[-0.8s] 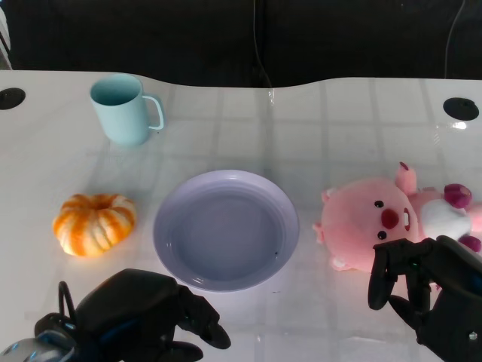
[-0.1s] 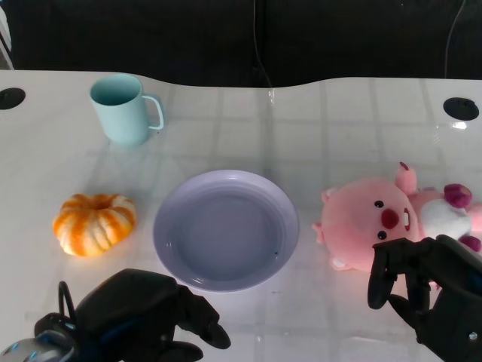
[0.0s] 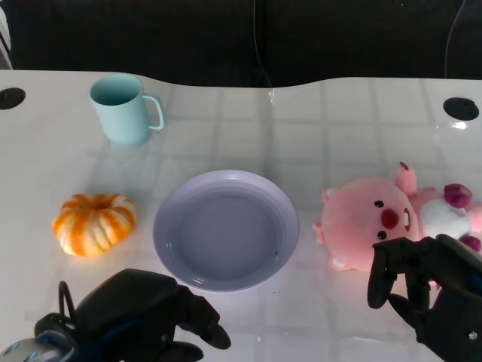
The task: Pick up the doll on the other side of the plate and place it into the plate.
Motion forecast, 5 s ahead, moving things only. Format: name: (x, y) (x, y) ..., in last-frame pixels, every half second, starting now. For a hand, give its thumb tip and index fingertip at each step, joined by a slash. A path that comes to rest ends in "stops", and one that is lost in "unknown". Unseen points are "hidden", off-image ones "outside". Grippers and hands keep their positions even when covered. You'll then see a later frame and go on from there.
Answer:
pink plush doll: (395, 224) (395, 224) (395, 224) (395, 224) (394, 219) (392, 211) (389, 209) (386, 207) (370, 174) (321, 161) (257, 183)
left robot hand: (200, 354)/(226, 345) (200, 354)/(226, 344) (199, 354)/(225, 344) (199, 354)/(225, 345) (200, 356)/(227, 346) (202, 358)/(229, 349) (201, 359)/(228, 350) (200, 360)/(227, 351) (201, 360)/(229, 356) (202, 360)/(230, 357) (209, 360)/(240, 360)
right robot hand: (390, 296)/(374, 304) (391, 293)/(371, 296) (404, 269)/(389, 226) (415, 257)/(406, 184) (419, 250)/(414, 186) (416, 231)/(411, 189) (412, 222)/(407, 187) (408, 214)/(404, 185) (398, 181)/(391, 152) (359, 167)/(340, 137) (294, 185)/(277, 153)

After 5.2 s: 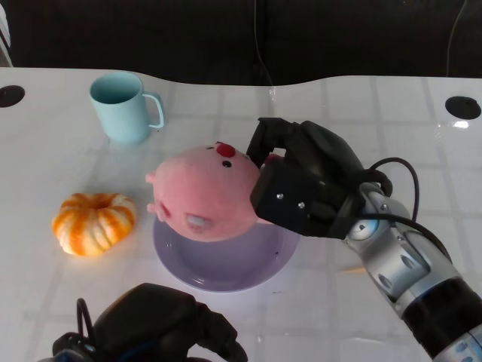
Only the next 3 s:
pink plush doll: (232, 192) (223, 224) (230, 225) stops
left robot hand: (212, 360)/(243, 360) (212, 360)/(242, 360) (212, 360)/(242, 358) (207, 360)/(236, 357) (203, 360)/(230, 355) (200, 360)/(227, 353) (198, 360)/(225, 352)
right robot hand: (267, 192)/(252, 160) (236, 203)/(215, 152) (263, 201)/(240, 148) (320, 248)/(294, 219) (376, 295)/(348, 290) (386, 302)/(365, 305) (383, 300)/(366, 305)

